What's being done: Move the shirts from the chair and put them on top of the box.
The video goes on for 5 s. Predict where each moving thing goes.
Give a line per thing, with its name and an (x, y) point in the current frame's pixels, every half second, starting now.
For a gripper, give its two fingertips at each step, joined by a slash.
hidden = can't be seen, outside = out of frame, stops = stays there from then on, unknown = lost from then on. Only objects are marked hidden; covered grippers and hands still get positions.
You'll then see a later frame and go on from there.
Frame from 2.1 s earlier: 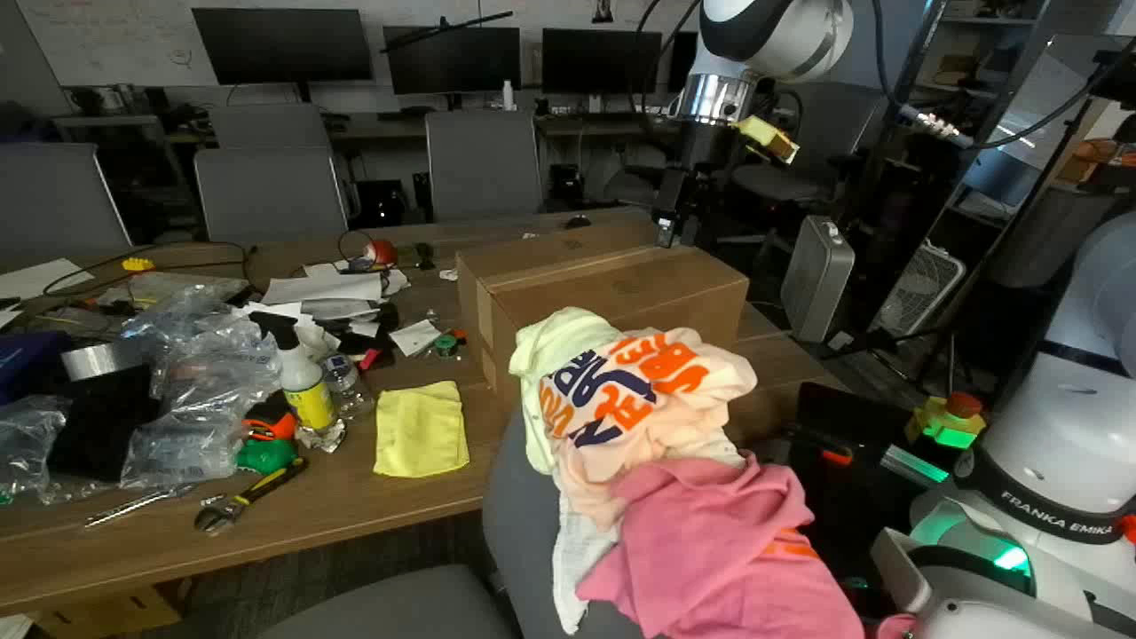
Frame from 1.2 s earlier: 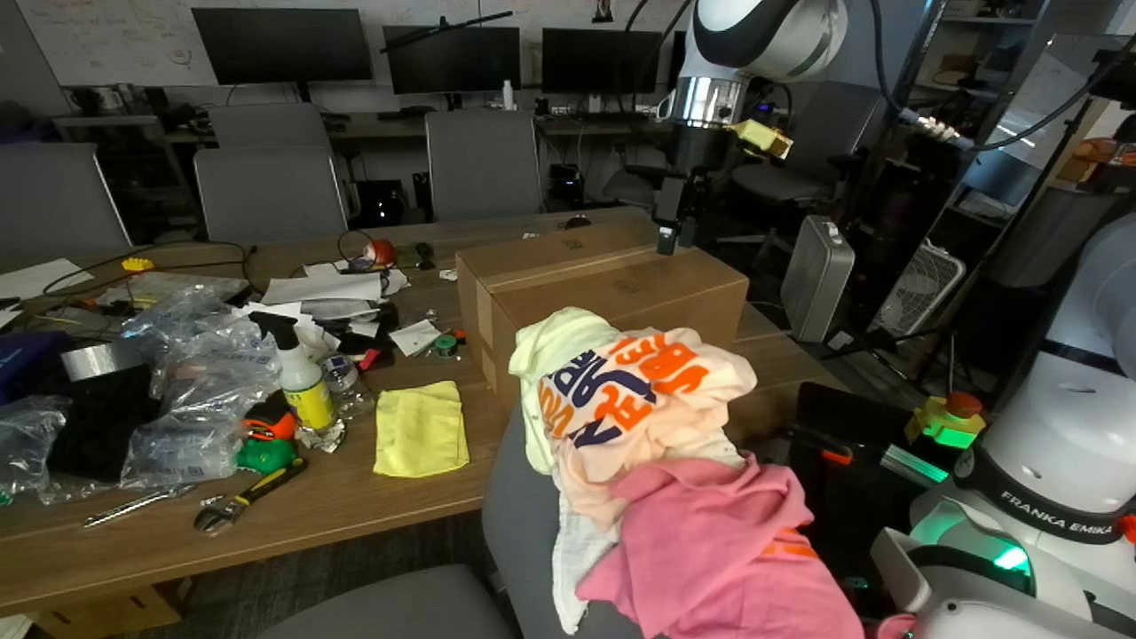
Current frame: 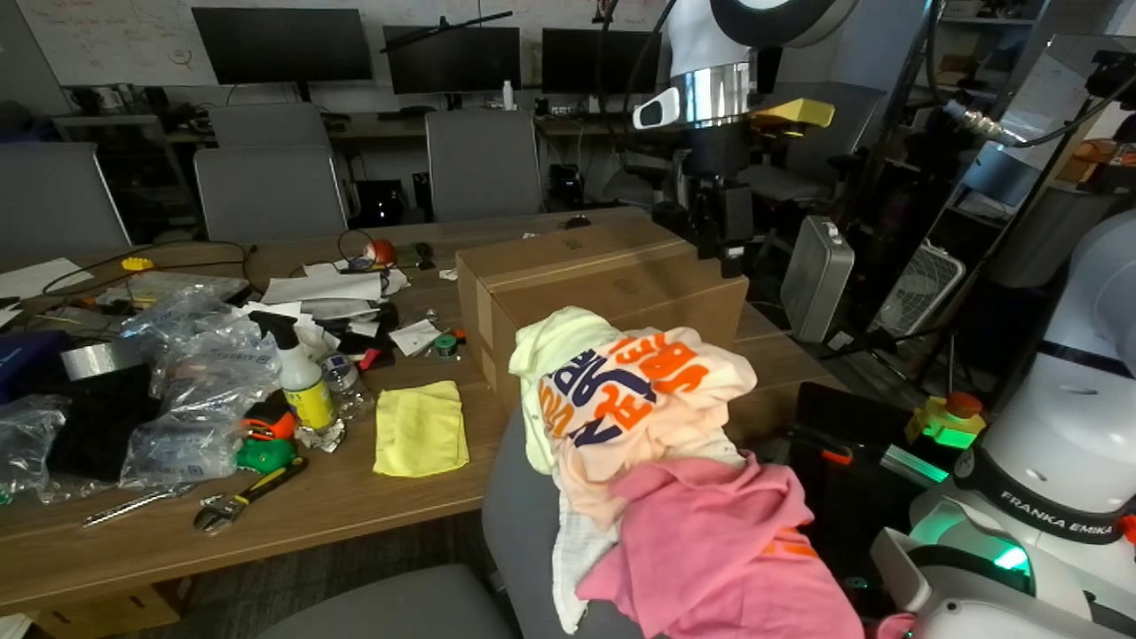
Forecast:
gripper: (707, 259)/(730, 276) (696, 280)/(735, 302) (695, 286)/(739, 302) (647, 308)/(673, 329) (614, 324)/(627, 357) (640, 323)/(655, 358) (666, 322)/(687, 354) (662, 326)/(684, 358) (652, 330)/(671, 362) (654, 344)/(664, 362) (647, 346)/(647, 347)

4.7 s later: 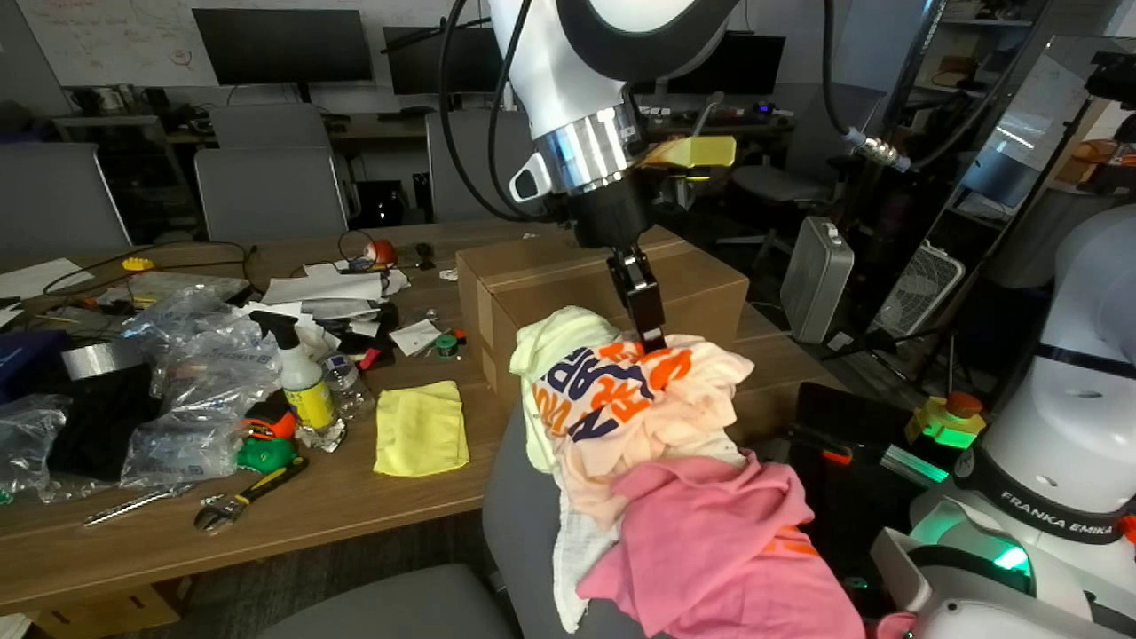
peach shirt with orange and navy print: (637, 410) (625, 378) (612, 346) (650, 254) (674, 202) (668, 165) (649, 133) (625, 111) (621, 103) (615, 146) (605, 194)
gripper: (654, 350)/(659, 358) (633, 328)/(634, 329) (622, 234)/(622, 235) (675, 126)/(674, 126) (701, 84)/(701, 83) (692, 44)/(691, 43) (662, 16)/(661, 15) outside outside outside outside

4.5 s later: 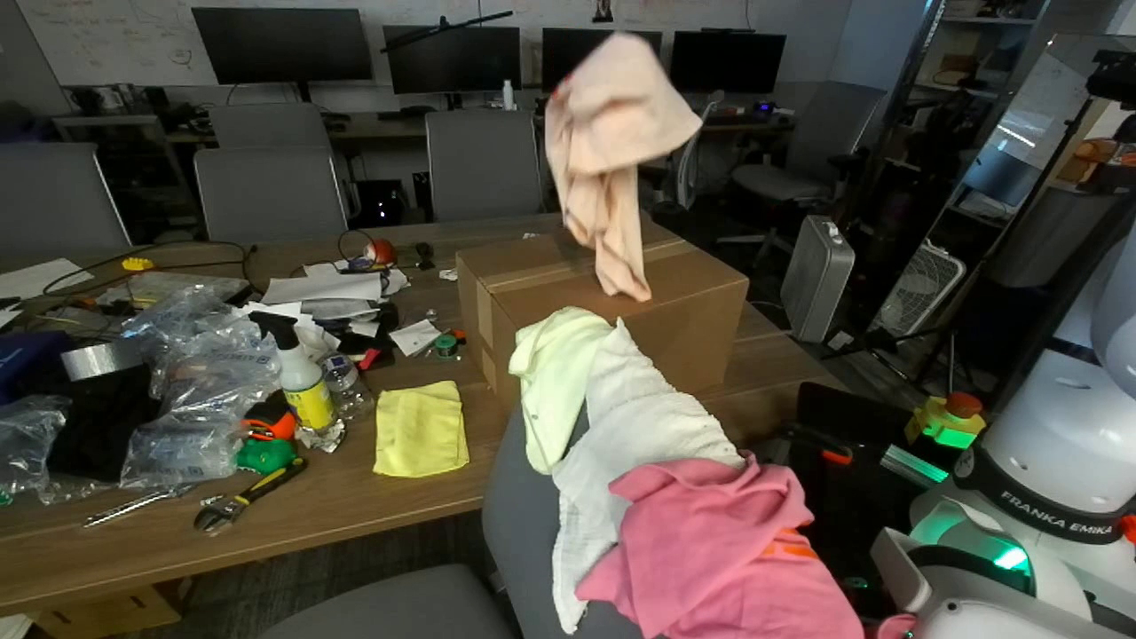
peach shirt with orange and navy print: (614, 149) (605, 198) (596, 246) (589, 279) stops
gripper: outside outside (678, 92)/(645, 86) (680, 212)/(669, 229) (658, 281)/(653, 306) (626, 306)/(619, 334) (617, 300)/(613, 331) (610, 314)/(610, 349) (606, 327)/(610, 365) (606, 336)/(609, 363) (605, 345)/(605, 349)

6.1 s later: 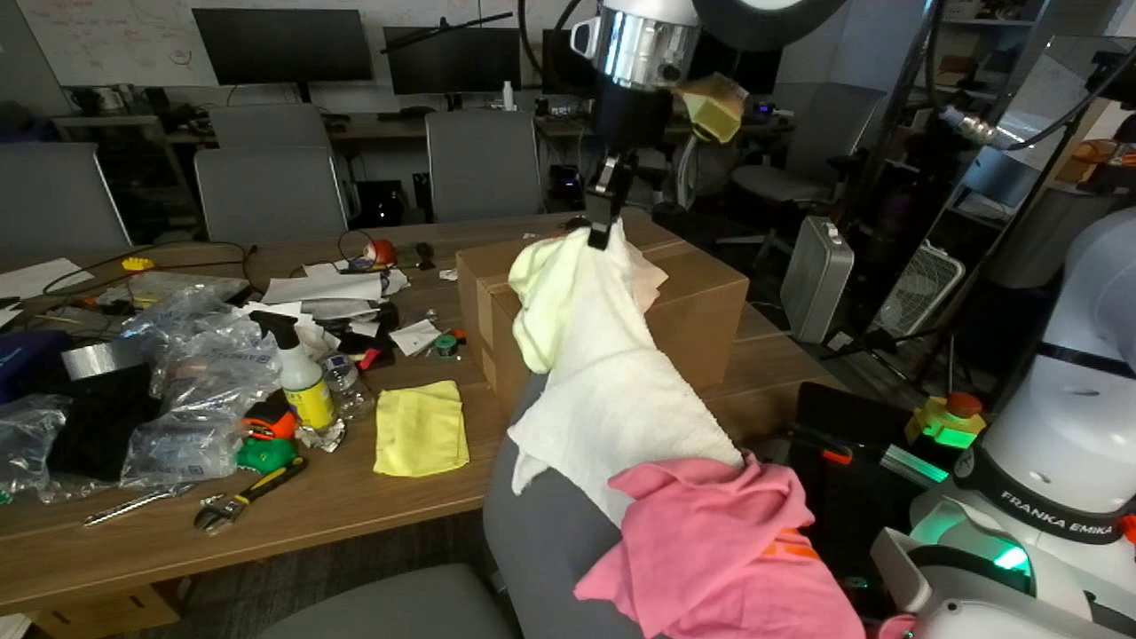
white towel: (616, 394) (628, 365) (640, 335) (648, 300) (649, 251) (650, 211) (652, 182) (643, 167) (623, 163) (603, 159) (583, 168)
pale green cloth: (559, 291) (592, 242) (626, 193) (656, 150) (680, 121) (689, 95) (686, 81) (675, 74) (651, 69) (628, 65) (606, 77)
gripper: (599, 244)/(597, 246) (624, 175)/(622, 176) (655, 118)/(653, 119) (685, 73)/(682, 73) (703, 31)/(700, 30) outside outside outside outside outside outside

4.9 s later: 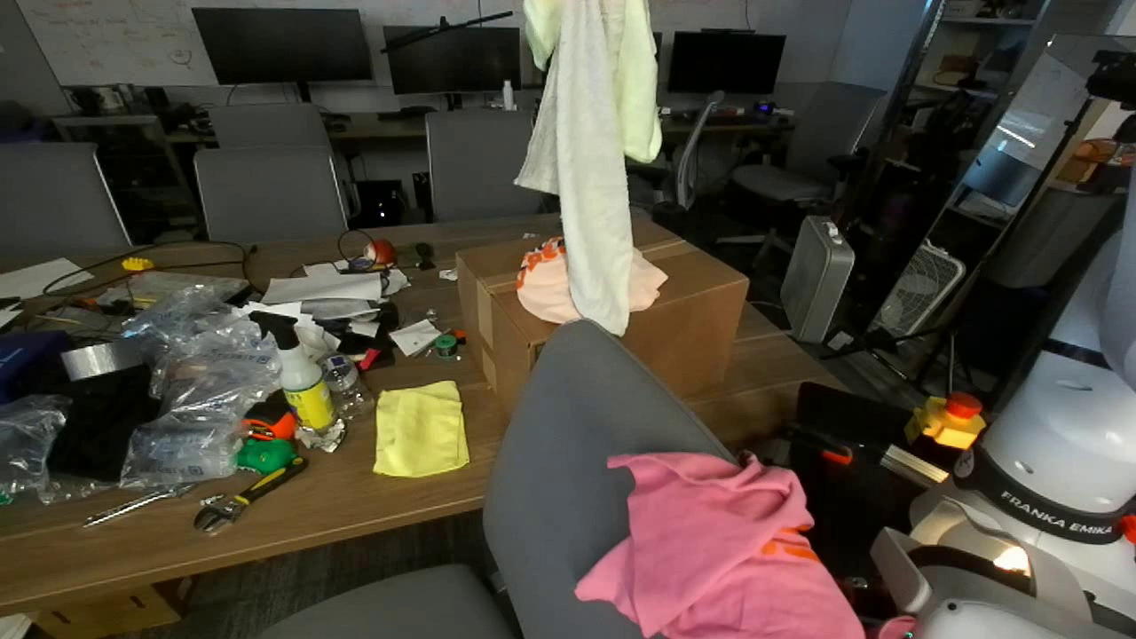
white towel: (586, 156) (568, 244) (557, 296) stops
pale green cloth: (607, 60) (600, 186) (596, 261) stops
gripper: outside outside outside (621, 19)/(579, 18) (611, 116)/(584, 126) (660, 178)/(653, 190) (689, 234)/(689, 256) (676, 265)/(685, 297) (687, 270)/(705, 302) (687, 288)/(714, 323) (702, 320)/(734, 362)

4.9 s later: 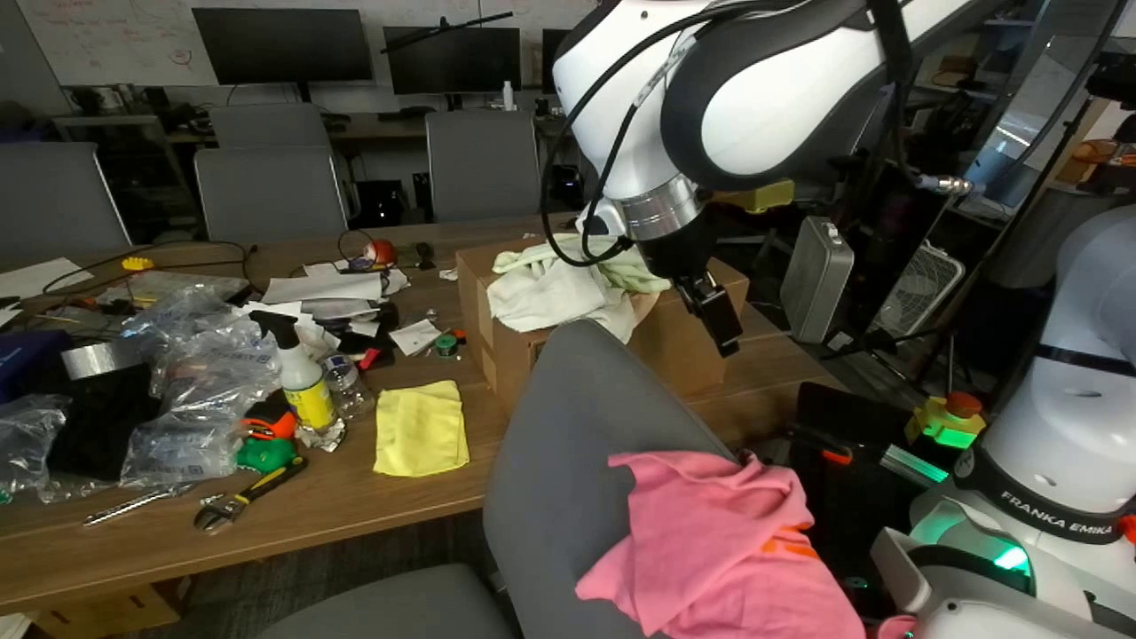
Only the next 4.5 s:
gripper: (697, 311)/(728, 351) (709, 346)/(743, 392) (716, 366)/(751, 417) (735, 371)/(773, 422) (749, 390)/(791, 444) (767, 424)/(815, 482) (764, 441)/(815, 499) (756, 451)/(807, 508) (755, 454)/(807, 510) (767, 472)/(791, 498)

